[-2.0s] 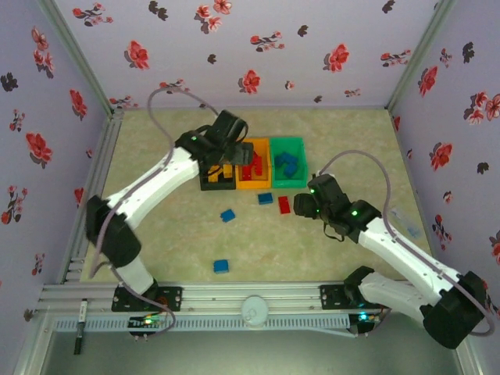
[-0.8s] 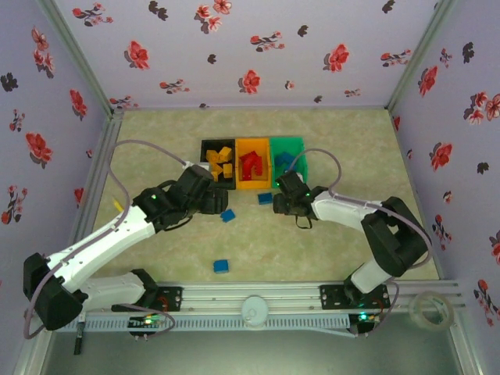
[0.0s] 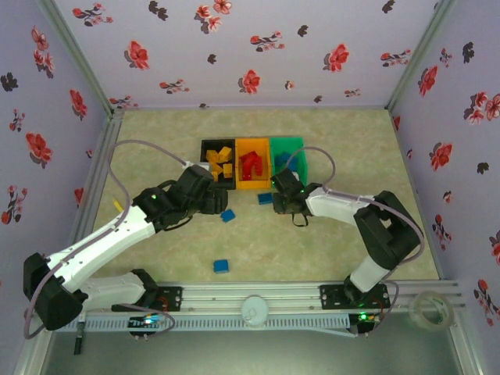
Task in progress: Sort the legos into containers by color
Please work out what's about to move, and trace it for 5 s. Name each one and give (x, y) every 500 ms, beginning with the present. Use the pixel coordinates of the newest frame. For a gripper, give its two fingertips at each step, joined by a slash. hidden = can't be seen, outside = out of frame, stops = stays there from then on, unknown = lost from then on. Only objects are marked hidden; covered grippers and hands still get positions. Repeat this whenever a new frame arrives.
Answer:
robot's left gripper: (198, 195)/(222, 196) (199, 195)/(222, 197) (200, 196)/(223, 198) (198, 197)/(222, 199) (198, 197)/(223, 199) (196, 204)/(220, 206) (196, 224)/(219, 226) (192, 226)/(215, 228) (191, 227)/(213, 229) (191, 228)/(213, 230) (196, 216)/(218, 220)
robot's right gripper: (280, 203)/(287, 203) (276, 181)/(284, 181) (260, 151)/(268, 150) (254, 146)/(268, 145) (257, 149)/(271, 148) (252, 171)/(267, 168) (233, 200)/(248, 196) (224, 220)/(241, 214) (221, 218)/(236, 213) (223, 215)/(232, 212) (234, 189)/(243, 187)

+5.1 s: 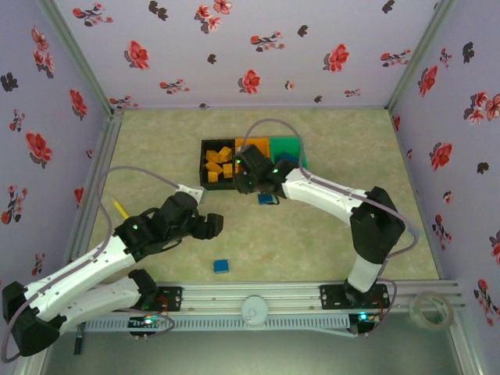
robot's left gripper: (198, 215)/(220, 219) (204, 212)/(226, 219) (206, 212)/(228, 220) (204, 219)/(226, 223) (207, 258)/(231, 257) (211, 263)/(232, 261) (214, 265)/(231, 263) (216, 260)/(228, 259) (227, 198)/(240, 197) (255, 144)/(267, 146) (280, 125)/(291, 128)
robot's right gripper: (242, 181)/(250, 179) (280, 158)/(290, 158) (280, 153)/(295, 152) (283, 166)/(298, 165) (279, 177)/(295, 175) (280, 181)/(296, 179) (282, 181)/(297, 180) (286, 184)/(302, 183) (295, 188)/(311, 188) (305, 193)/(322, 193) (308, 198)/(325, 198)

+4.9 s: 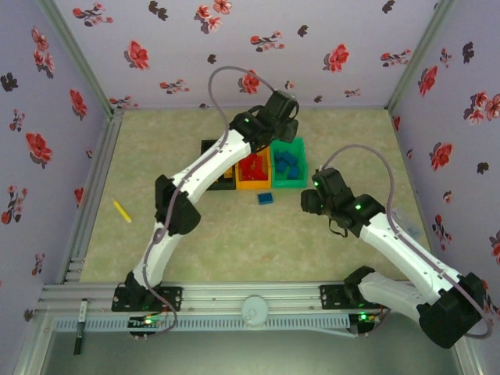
blue lego brick: (265, 198) (265, 198) (265, 198) (265, 198) hidden hidden hidden hidden hidden (288, 160) (289, 160)
robot's left gripper: (278, 124)/(289, 127) (276, 131)/(294, 135) (261, 142)/(281, 147) (212, 169)/(235, 171) (189, 178)/(213, 178) stops
robot's right gripper: (308, 197)/(325, 197) (308, 198)/(325, 198) (307, 199)/(324, 200) (288, 201)/(304, 201) (266, 203)/(282, 202) (256, 198)/(274, 198) (258, 198)/(270, 197) (262, 185)/(274, 185) (288, 154)/(301, 155) (284, 144)/(298, 144) (281, 146)/(301, 146)

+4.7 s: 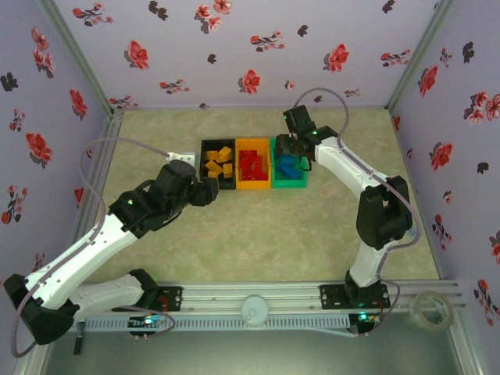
robot's left gripper: (191, 181)/(213, 182) (190, 179)/(215, 181) (183, 165)/(215, 169) (167, 156)/(201, 160) (123, 161)/(159, 157) (109, 181)/(141, 171) (112, 182)/(140, 171) (127, 188)/(153, 180) (132, 176)/(159, 171) stops
robot's right gripper: (282, 147)/(300, 147) (283, 144)/(304, 144) (286, 145)/(312, 145) (305, 143)/(335, 146) (329, 151)/(360, 157) (336, 154)/(367, 161) (337, 157)/(368, 164) (335, 158)/(366, 164) (334, 163)/(364, 167) (344, 159)/(372, 166) (340, 169)/(366, 175)

